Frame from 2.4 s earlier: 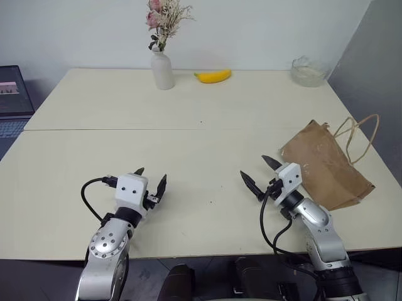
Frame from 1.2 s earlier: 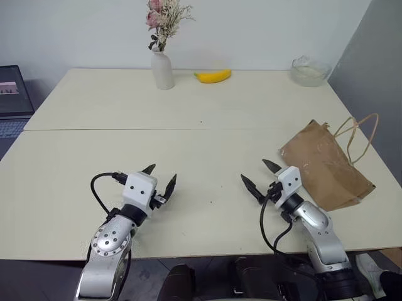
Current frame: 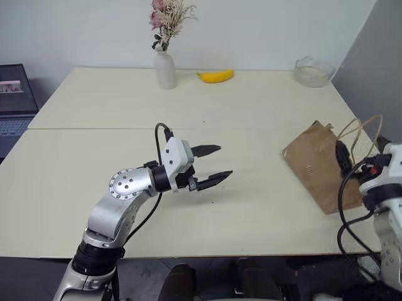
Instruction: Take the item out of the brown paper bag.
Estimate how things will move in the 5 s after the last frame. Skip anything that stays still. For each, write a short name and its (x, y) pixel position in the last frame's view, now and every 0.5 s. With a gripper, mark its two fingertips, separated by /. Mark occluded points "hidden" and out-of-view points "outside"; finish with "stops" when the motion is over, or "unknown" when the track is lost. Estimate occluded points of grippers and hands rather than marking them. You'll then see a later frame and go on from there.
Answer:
brown paper bag: (327, 164) (327, 164) (323, 160) (294, 143) (230, 141) (180, 139) (191, 135) stops
left gripper: (221, 147)/(233, 171) (220, 151)/(231, 175) (216, 154)/(228, 177) (197, 163)/(213, 182) (168, 170)/(189, 183) (148, 176)/(172, 185) (151, 172)/(177, 182) (157, 172)/(181, 184) (157, 179)/(178, 194) (157, 187)/(176, 204) (156, 191)/(174, 209)
right gripper: (338, 141)/(379, 135) (350, 115)/(381, 115) (354, 109)/(360, 107) (306, 91)/(310, 88) (227, 90)/(228, 87) (161, 91)/(161, 88) (167, 107)/(166, 102) (173, 110)/(171, 82) (182, 140)/(183, 115) (191, 169)/(195, 148) (193, 183)/(201, 165)

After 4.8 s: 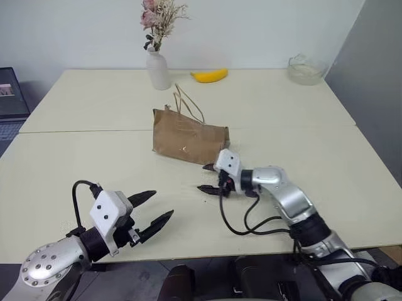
brown paper bag: (191, 135) (191, 134) (193, 133) (195, 133) (196, 136) (204, 148) (212, 166) (215, 175) stops
left gripper: (156, 191)/(174, 210) (158, 190)/(176, 208) (159, 174)/(175, 190) (161, 124)/(167, 131) (171, 106)/(172, 108) (190, 140)/(190, 142) (207, 165)/(207, 168) (214, 180)/(213, 196) (221, 190)/(218, 213) (233, 198)/(227, 219) (234, 207)/(232, 212)
right gripper: (197, 187)/(202, 167) (198, 173)/(207, 157) (204, 164)/(215, 148) (222, 164)/(234, 146) (236, 167)/(250, 150) (251, 176)/(263, 157) (262, 184)/(272, 164) (263, 201)/(269, 178) (262, 214)/(266, 190) (263, 221)/(267, 196) (262, 222)/(266, 197)

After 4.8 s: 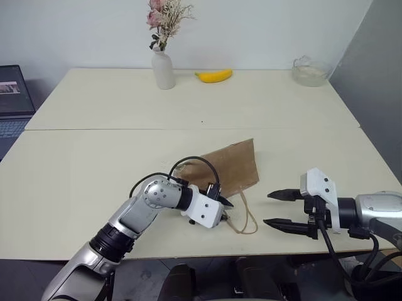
brown paper bag: (217, 175) (216, 170) (214, 156) (212, 155) (209, 144) (204, 137) (209, 146) (210, 150) (209, 150) (207, 148) (204, 143)
yellow mango: hidden hidden hidden hidden hidden (203, 144) (206, 148) (205, 150) (206, 151) (203, 152) (199, 152)
left gripper: (234, 206)/(229, 218) (232, 194)/(231, 197) (225, 163)/(225, 166) (224, 161)/(225, 163) (212, 130)/(212, 133) (192, 90)/(193, 92) (208, 113)/(209, 115) (211, 119)/(211, 121) (206, 111)/(206, 113) (200, 104)/(201, 106) (188, 96)/(189, 98)
right gripper: (263, 221)/(267, 196) (254, 223)/(258, 198) (236, 224)/(239, 198) (228, 219)/(231, 196) (228, 201)/(229, 198) (227, 200)/(228, 198) (229, 214)/(232, 191) (219, 203)/(223, 173) (199, 169)/(206, 145) (198, 165)/(201, 144) (197, 164)/(200, 142)

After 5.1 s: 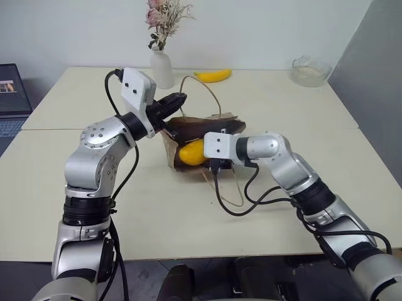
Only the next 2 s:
brown paper bag: (203, 142) (201, 137) (196, 135) (196, 135) (195, 130)
yellow mango: (199, 152) (242, 113) (273, 150) stops
left gripper: (185, 94)/(187, 97) (183, 91)/(184, 93) (187, 92)/(188, 95) (184, 90)/(185, 93) (170, 95)/(182, 107)
right gripper: (197, 164)/(200, 141) (237, 127)/(246, 101) (269, 161)/(275, 142) (270, 168)/(278, 143) (233, 161)/(249, 137)

